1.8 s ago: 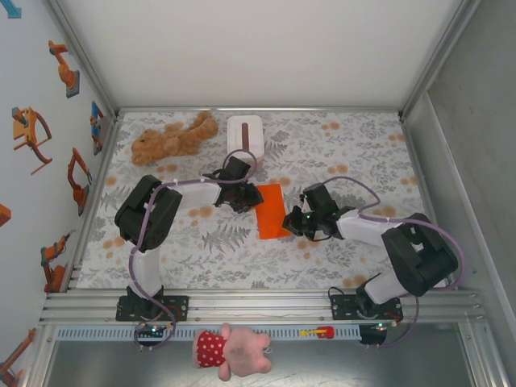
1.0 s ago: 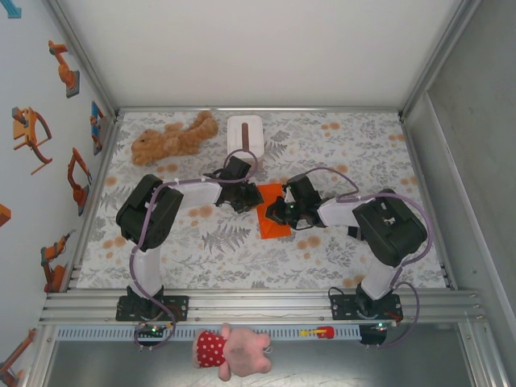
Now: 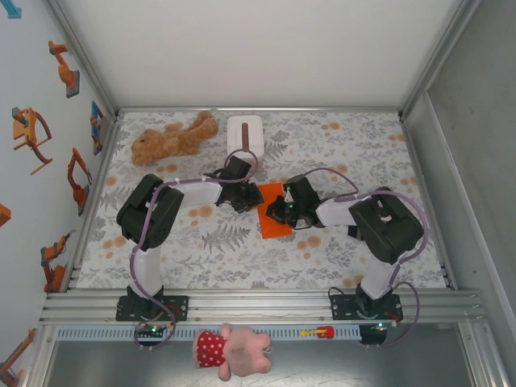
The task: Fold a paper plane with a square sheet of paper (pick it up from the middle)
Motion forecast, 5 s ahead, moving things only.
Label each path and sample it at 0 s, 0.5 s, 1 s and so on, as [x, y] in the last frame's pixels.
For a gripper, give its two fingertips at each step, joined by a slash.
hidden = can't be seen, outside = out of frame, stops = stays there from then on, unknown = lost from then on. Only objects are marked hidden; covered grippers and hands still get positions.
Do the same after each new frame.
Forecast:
robot's left gripper: [260, 205]/[262, 203] [260, 205]/[262, 203] [260, 205]/[262, 204] [260, 205]/[263, 203] [243, 198]/[249, 195] [244, 205]/[248, 203] [258, 211]/[259, 210] stops

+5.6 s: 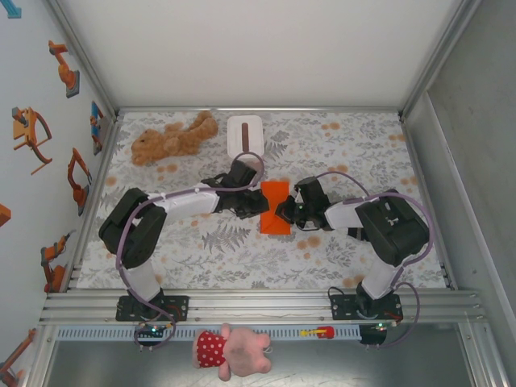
robot's left gripper: [265, 210]/[268, 209] [271, 223]/[274, 222] [269, 224]/[272, 223] [266, 225]/[268, 224] [265, 225]/[266, 225] [265, 225]/[266, 225] [265, 225]/[266, 225] [265, 226]/[265, 226] [265, 225]/[265, 225] [265, 225]/[265, 225] [269, 221]/[270, 221]
robot's right gripper: [276, 213]/[276, 213] [275, 212]/[275, 212] [275, 212]/[275, 212] [275, 212]/[275, 212] [276, 211]/[277, 211] [276, 204]/[276, 204] [270, 216]/[270, 216] [275, 215]/[275, 215] [300, 199]/[300, 200] [278, 213]/[279, 213] [279, 214]/[279, 214]

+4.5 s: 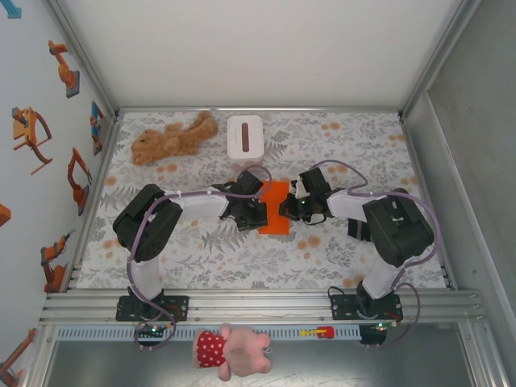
robot's left gripper: [265, 226]/[265, 225] [269, 221]/[270, 220] [273, 222]/[274, 222] [273, 222]/[273, 222] [271, 221]/[273, 221] [272, 221]/[273, 221] [260, 230]/[260, 230] [260, 218]/[263, 217] [264, 207]/[269, 206] stops
robot's right gripper: [278, 213]/[278, 213] [279, 214]/[279, 214] [279, 213]/[279, 214] [276, 210]/[276, 210] [277, 210]/[277, 210] [277, 210]/[277, 210] [277, 210]/[277, 211] [277, 207]/[278, 207] [283, 202]/[289, 207] stops

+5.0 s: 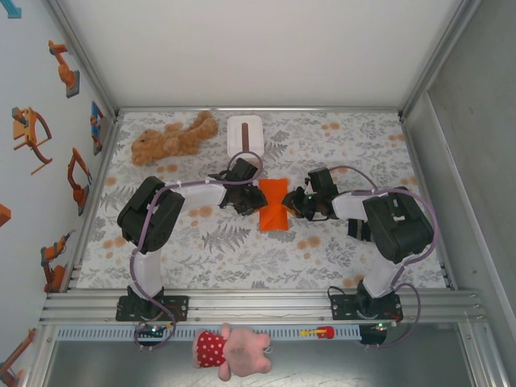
orange paper sheet: [273, 205] [273, 205] [273, 205] [273, 205] [271, 196] [264, 180] [261, 173] [260, 172] [237, 172] [232, 189] [241, 206]
robot's left gripper: [261, 208]/[265, 206] [261, 208]/[265, 206] [261, 208]/[265, 206] [261, 208]/[266, 206] [243, 201]/[257, 193] [248, 195]/[263, 184] [256, 185]/[263, 180] [255, 185]/[256, 184] [234, 185]/[236, 185] [228, 196]/[230, 197] [250, 209]/[263, 210]
robot's right gripper: [282, 203]/[286, 207] [283, 205]/[286, 208] [282, 204]/[284, 206] [276, 205]/[277, 206] [276, 195]/[276, 195] [269, 175]/[269, 175] [268, 171]/[268, 172] [273, 168]/[273, 172] [301, 173]/[310, 178] [324, 181]/[335, 186] [327, 190]/[337, 195]

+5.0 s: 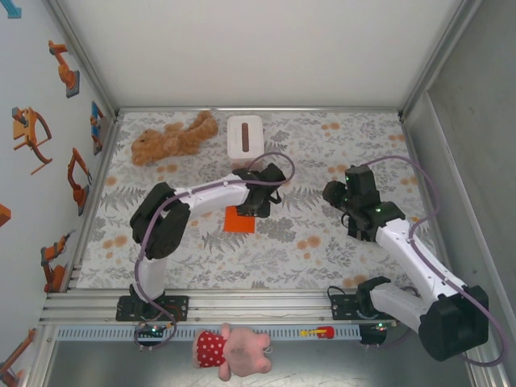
orange paper sheet: [241, 206] [241, 206] [241, 207] [249, 209] [263, 211] [266, 212] stops
robot's left gripper: [249, 210]/[261, 212] [215, 204]/[243, 200] [187, 212]/[213, 203] [203, 212]/[226, 204] [229, 217]/[246, 209] [242, 226]/[253, 220] [246, 231]/[254, 227] [254, 222]/[259, 219] [255, 212]/[259, 209] [257, 211]/[257, 211] [254, 208]/[255, 207]
robot's right gripper: [328, 190]/[338, 195] [278, 201]/[289, 204] [239, 207]/[246, 209] [255, 214]/[261, 215] [268, 212]/[274, 213] [272, 217]/[277, 218] [272, 216]/[277, 218] [272, 216]/[277, 218] [273, 216]/[277, 218] [277, 215]/[284, 217] [263, 220]/[276, 215]

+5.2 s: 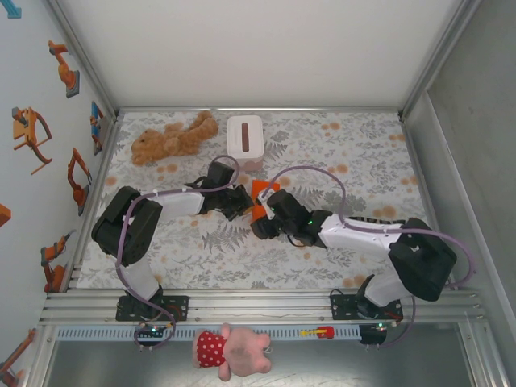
orange paper sheet: [265, 206] [265, 206] [265, 207] [263, 209] [258, 213] [254, 216] stops
robot's left gripper: [254, 207]/[254, 207] [253, 208]/[254, 208] [254, 208]/[254, 208] [254, 208]/[254, 208] [238, 208]/[244, 203] [238, 204]/[242, 201] [245, 209]/[247, 208] [246, 209]/[248, 208] [247, 208]/[248, 208] [247, 208]/[249, 207] [237, 204]/[241, 202]
robot's right gripper: [255, 224]/[268, 216] [256, 228]/[267, 219] [257, 221]/[265, 215] [258, 224]/[264, 220] [256, 227]/[256, 227] [246, 237]/[247, 237] [248, 233]/[248, 233] [253, 229]/[254, 228] stops

